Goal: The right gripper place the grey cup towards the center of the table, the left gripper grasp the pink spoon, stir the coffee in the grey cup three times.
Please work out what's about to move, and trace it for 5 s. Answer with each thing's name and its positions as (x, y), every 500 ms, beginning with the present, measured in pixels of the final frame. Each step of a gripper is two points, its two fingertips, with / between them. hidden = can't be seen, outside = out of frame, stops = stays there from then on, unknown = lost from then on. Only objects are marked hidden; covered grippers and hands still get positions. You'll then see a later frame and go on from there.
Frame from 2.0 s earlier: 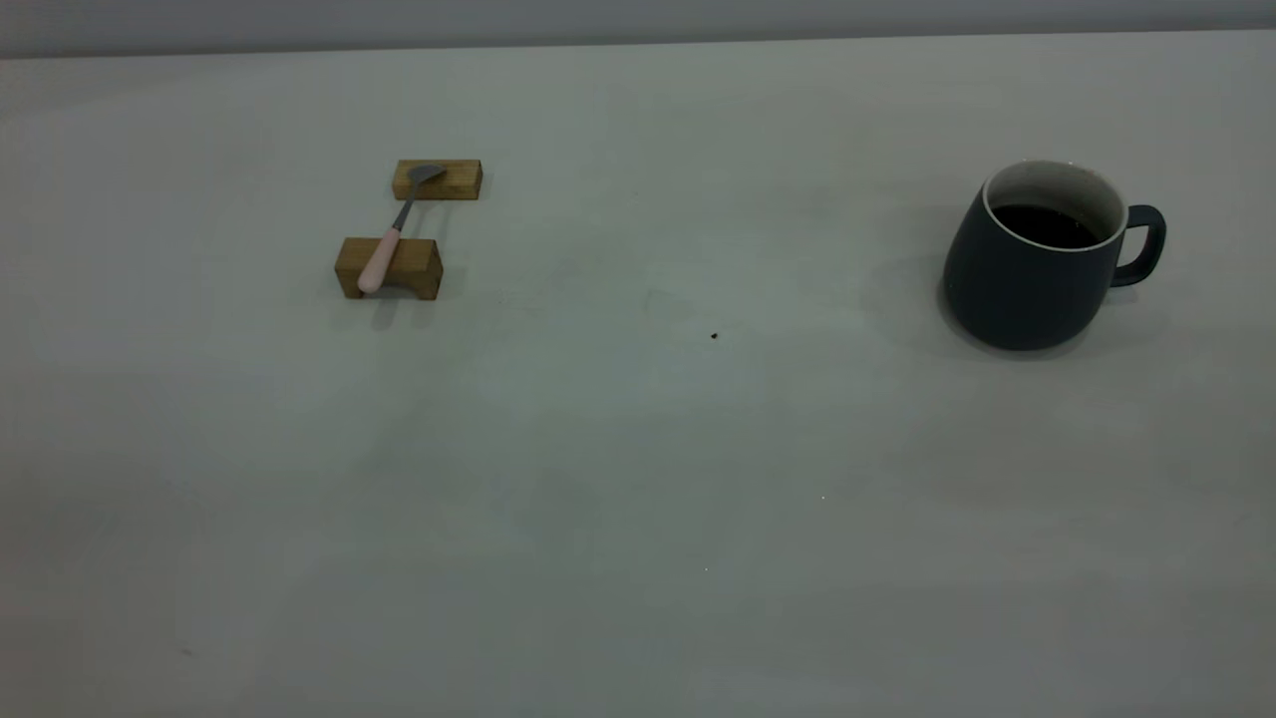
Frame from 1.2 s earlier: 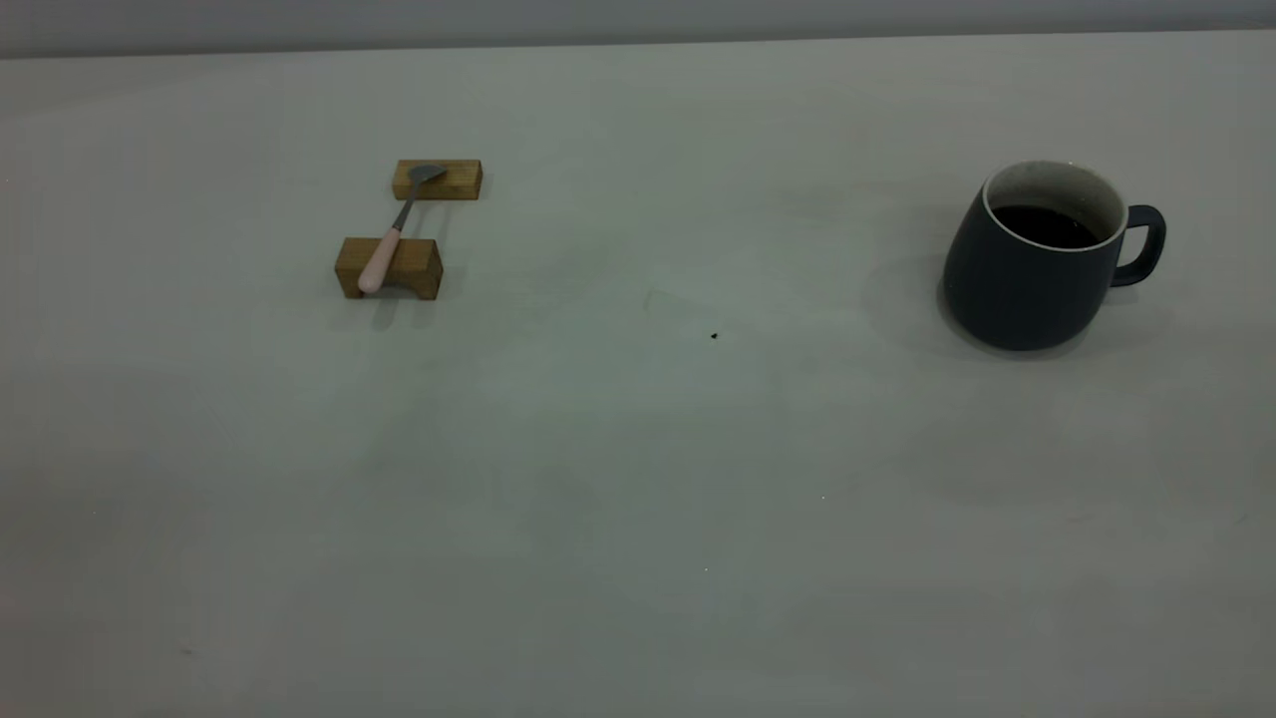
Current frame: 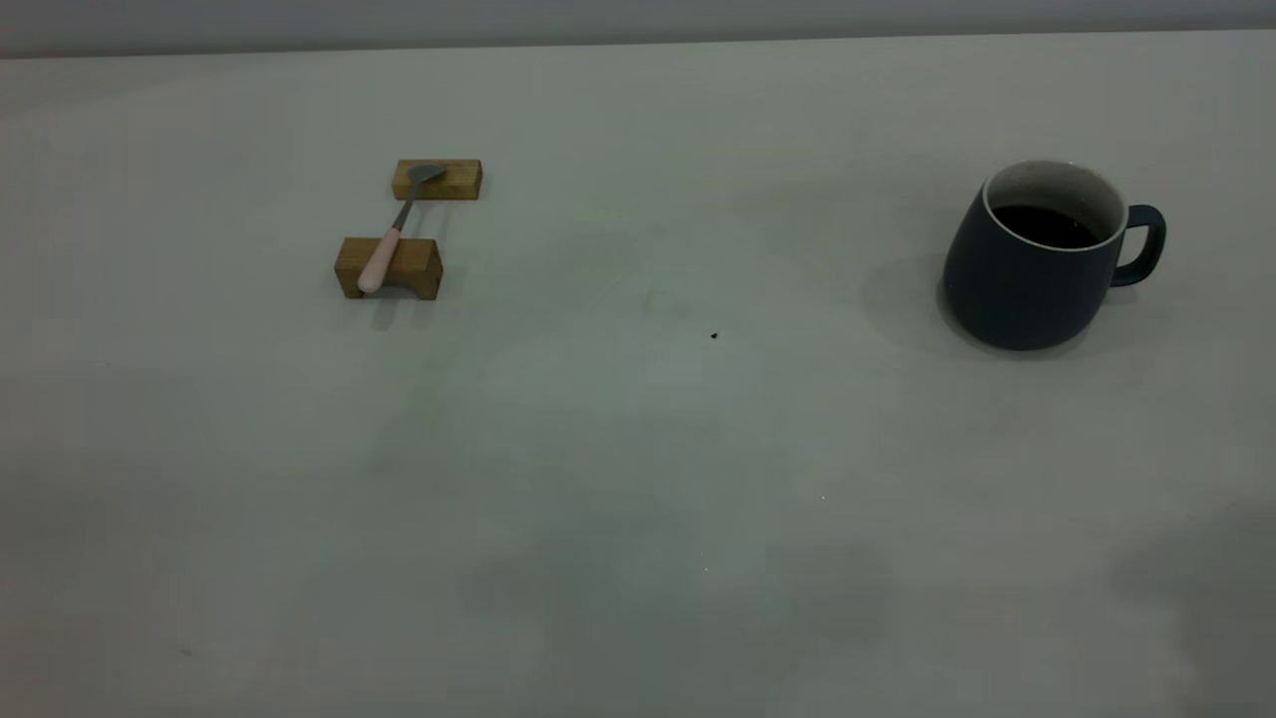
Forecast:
dark grey cup of coffee: (1043, 255) (1043, 255) (1043, 254) (1042, 253) (1026, 252) (944, 249) (820, 257) (735, 261) (704, 261) stops
robot's right gripper: outside (1263, 175)/outside (1177, 269)/(1183, 187) (1151, 260)/(1146, 183) (1118, 271)/(1114, 229) (1023, 276)/(1023, 246) (903, 283)/(904, 255) (786, 280)/(793, 252) (746, 264)/(795, 200) outside outside

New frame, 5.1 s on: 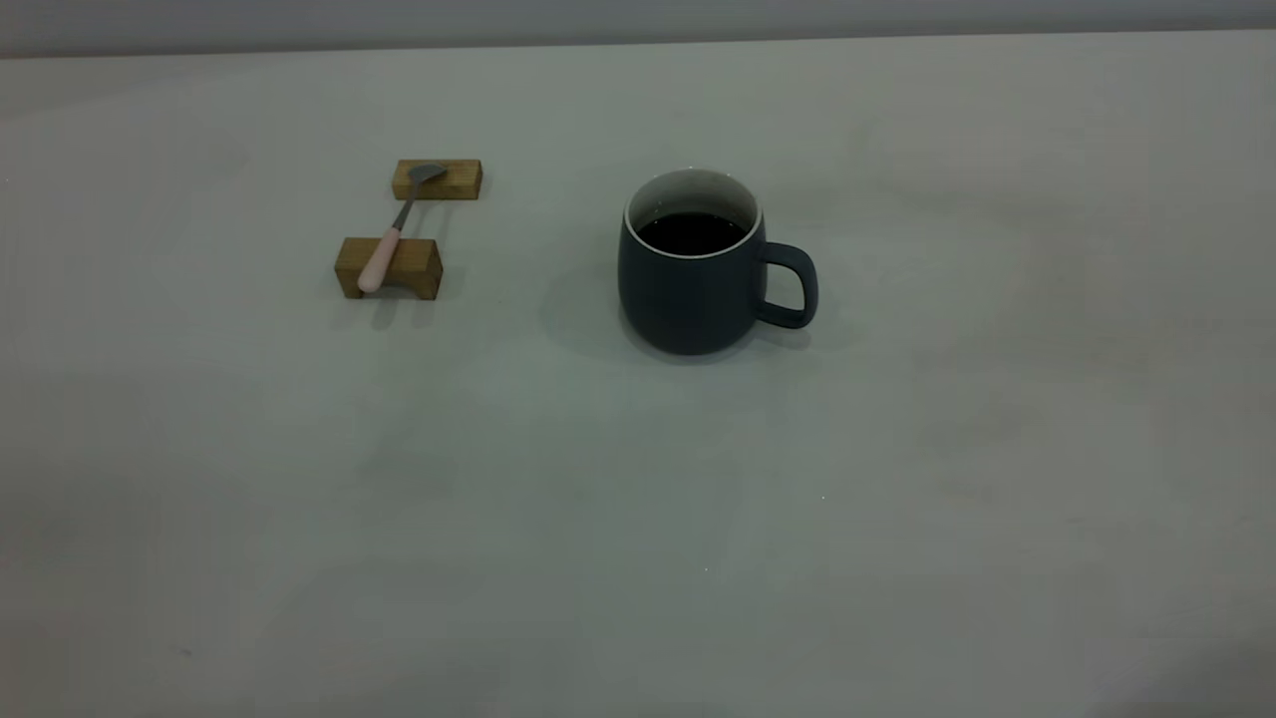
pink-handled spoon: (397, 231) (397, 231) (397, 231) (397, 231) (397, 231) (397, 231) (397, 231) (397, 231) (411, 185) (438, 101) (635, 40)
robot's left gripper: outside outside outside outside outside outside (246, 209)/(348, 209) (326, 261)/(414, 263) (382, 279)/(416, 279) (436, 140)/(461, 129) outside

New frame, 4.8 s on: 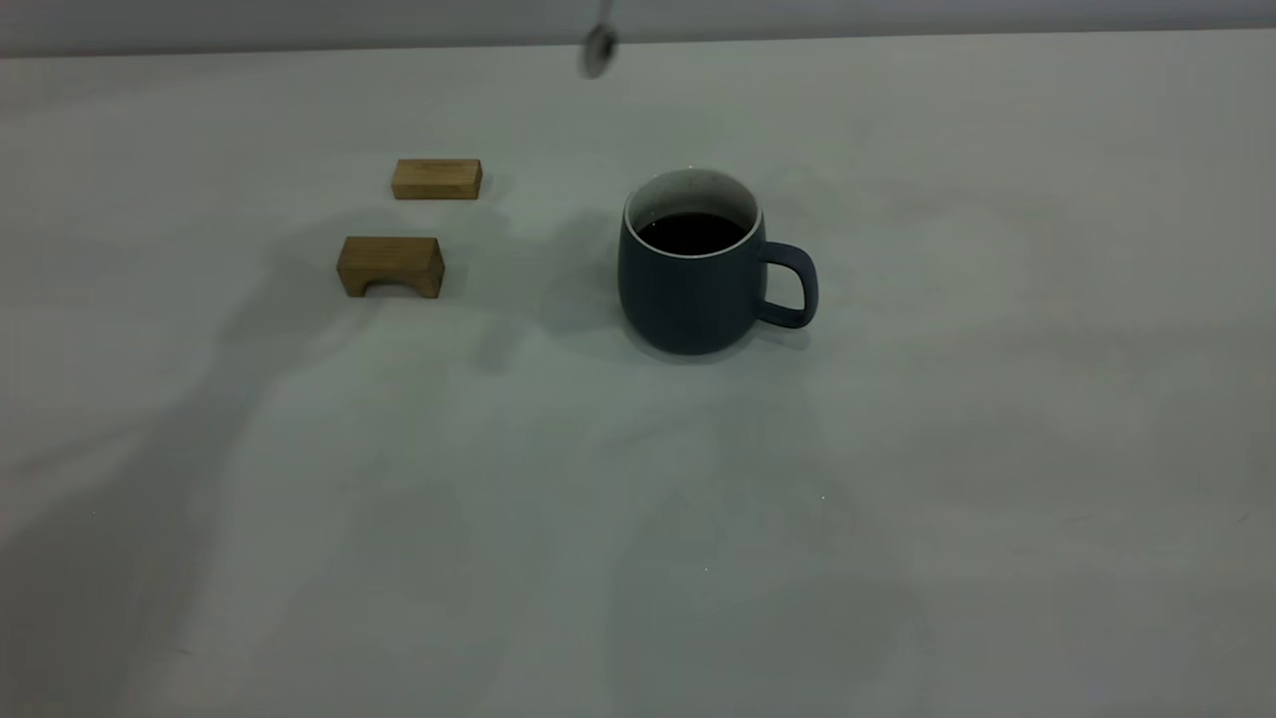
pink-handled spoon: (604, 8) (700, 108) (708, 168) (713, 174) (717, 180) (698, 158) (720, 159) (696, 168) (704, 191) (712, 215) (720, 220)
robot's left gripper: outside (753, 17)/(758, 2) (749, 126)/(753, 108) (758, 140)/(761, 126) (773, 117)/(778, 100) (738, 122)/(744, 105) (757, 163)/(762, 150) (771, 140)/(779, 123) (750, 158)/(759, 143) (718, 189)/(728, 172) (644, 159)/(684, 106)

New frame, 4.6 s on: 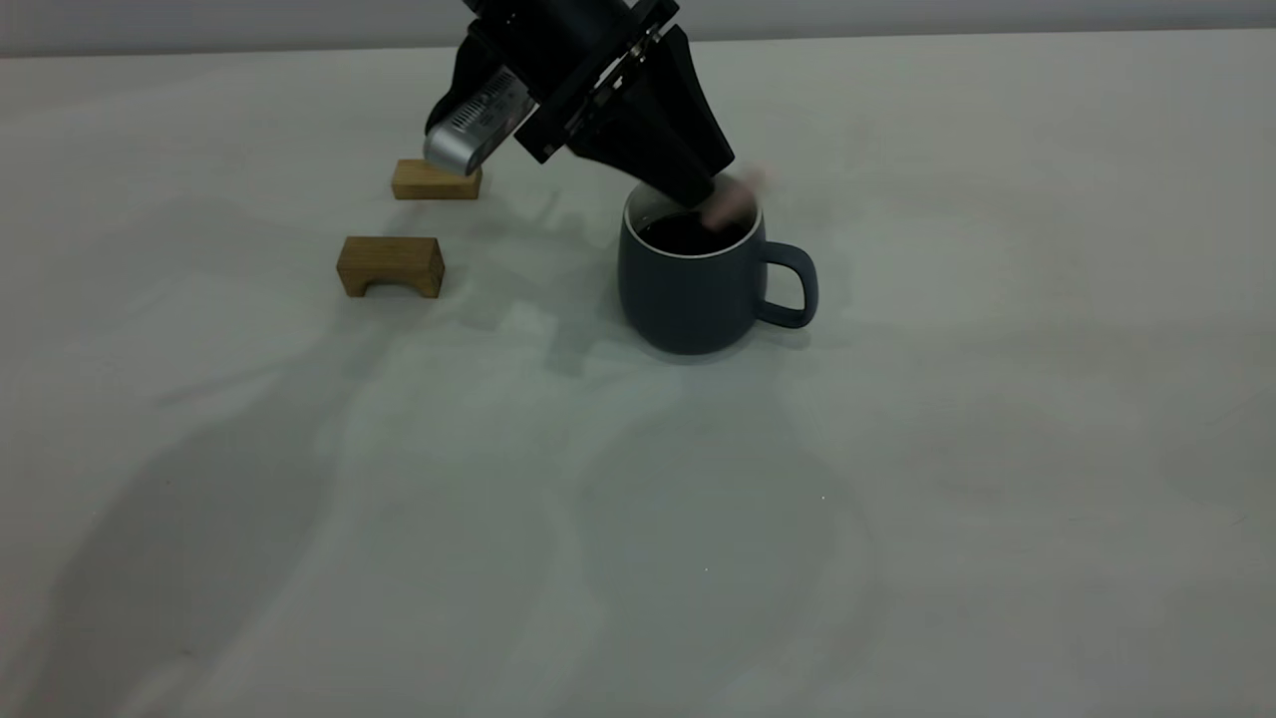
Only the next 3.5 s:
robot's left gripper: (702, 205)/(723, 175) (591, 79)/(637, 22) outside outside outside outside outside outside

